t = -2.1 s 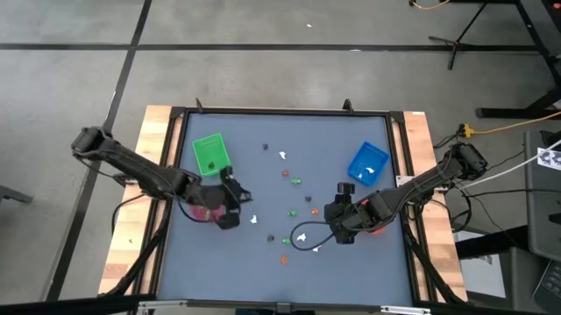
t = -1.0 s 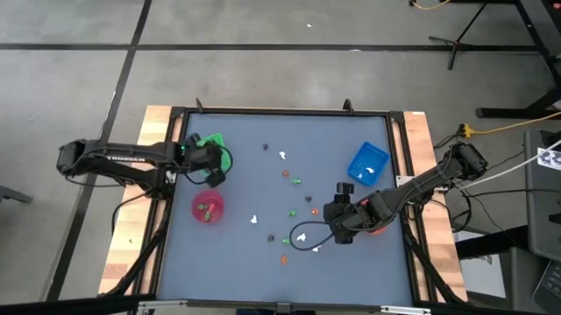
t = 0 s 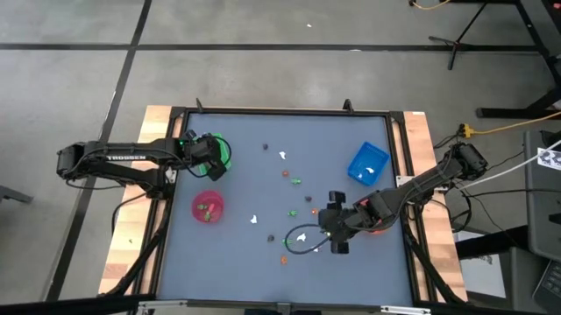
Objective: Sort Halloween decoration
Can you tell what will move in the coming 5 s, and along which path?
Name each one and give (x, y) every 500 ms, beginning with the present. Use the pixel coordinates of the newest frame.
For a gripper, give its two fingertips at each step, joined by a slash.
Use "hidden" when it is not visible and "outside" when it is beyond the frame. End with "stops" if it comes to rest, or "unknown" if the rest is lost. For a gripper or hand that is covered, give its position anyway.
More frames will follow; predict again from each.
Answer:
robot's right gripper: (321, 232)/(321, 219) (313, 253)/(311, 240) (313, 257)/(311, 245) (314, 254)/(312, 243) (315, 253)/(313, 242) (315, 250)/(314, 246) (314, 250)/(314, 246) (312, 248)/(312, 244) (321, 227)/(320, 223) (347, 183)/(347, 179) (354, 167)/(356, 164)

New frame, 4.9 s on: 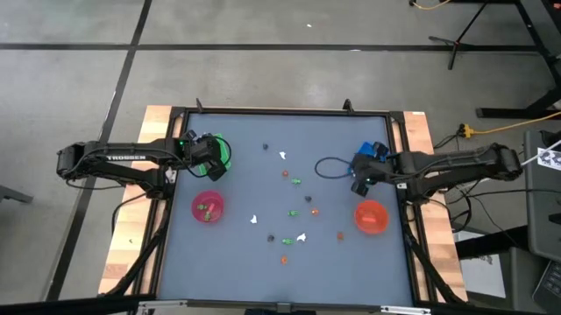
robot's right gripper: (355, 168)/(357, 165) (356, 164)/(358, 161) (356, 164)/(360, 158) (352, 166)/(359, 157) (321, 181)/(325, 170) (315, 208)/(318, 195) (311, 220)/(313, 207) (311, 218)/(314, 205) stops

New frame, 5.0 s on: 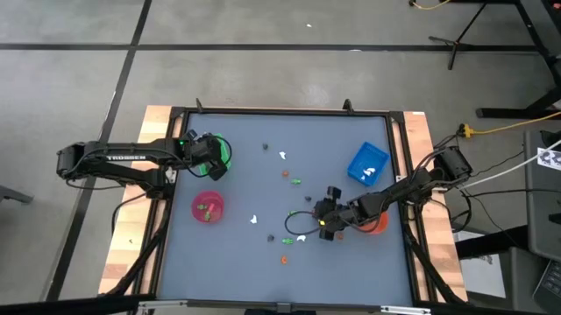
robot's left gripper: (213, 148)/(219, 155) (213, 148)/(219, 155) (213, 148)/(219, 155) (213, 148)/(219, 155) (213, 148)/(219, 155) (213, 148)/(219, 155) (213, 147)/(219, 155) (214, 147)/(220, 155) (214, 147)/(220, 155) (225, 155)/(229, 163) (246, 162)/(248, 171)
robot's right gripper: (313, 215)/(315, 208) (313, 214)/(314, 208) (313, 215)/(314, 210) (311, 220)/(312, 214) (323, 217)/(323, 211) (352, 212)/(354, 206) (370, 220)/(372, 215) (368, 222)/(370, 216) stops

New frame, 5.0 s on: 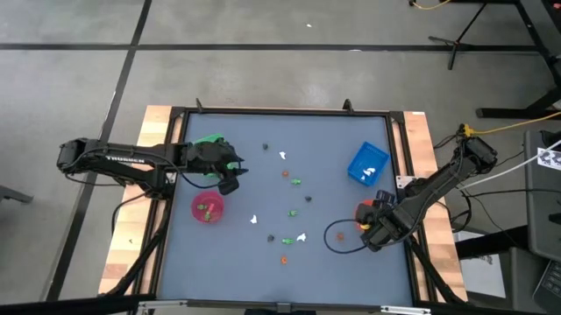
robot's left gripper: (246, 162)/(248, 171) (254, 139)/(258, 148) (271, 125)/(274, 133) (267, 139)/(269, 146) (266, 145)/(268, 152) (265, 146)/(267, 152) (266, 147)/(267, 151) (265, 148)/(266, 151) (265, 148)/(266, 151) (263, 145)/(264, 148) (254, 145)/(255, 148)

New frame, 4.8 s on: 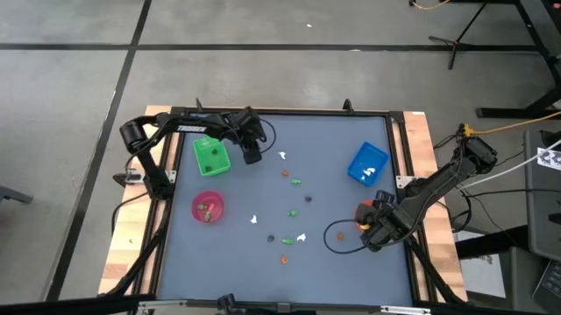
robot's left gripper: (259, 146)/(260, 149) (244, 145)/(244, 149) (219, 153)/(220, 157) (213, 155)/(214, 159) (211, 152)/(215, 160) (211, 151)/(215, 161) (216, 148)/(221, 157) (223, 145)/(228, 155) (233, 148)/(237, 158) (239, 154)/(242, 164) (240, 157)/(243, 168)
robot's right gripper: (366, 225)/(370, 212) (366, 226)/(370, 213) (364, 228)/(368, 215) (364, 228)/(368, 215) (364, 228)/(368, 215) (364, 228)/(368, 215) (364, 228)/(368, 215) (364, 228)/(368, 215) (362, 232)/(366, 219) (343, 241)/(345, 226) (332, 244)/(332, 229)

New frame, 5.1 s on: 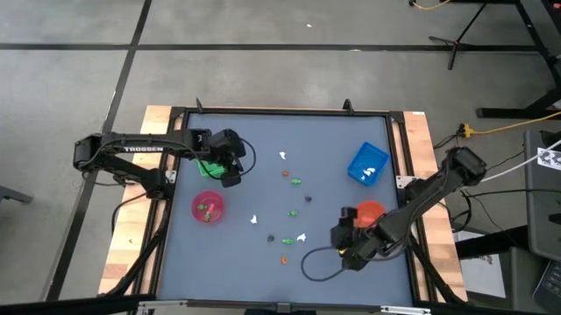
robot's right gripper: (332, 244)/(332, 230) (338, 240)/(338, 227) (340, 241)/(339, 228) (340, 242)/(340, 229) (340, 238)/(340, 233) (339, 239)/(339, 233) (337, 240)/(336, 234) (351, 227)/(350, 221) (368, 220)/(368, 214) (370, 220)/(370, 214) (370, 224)/(371, 211)

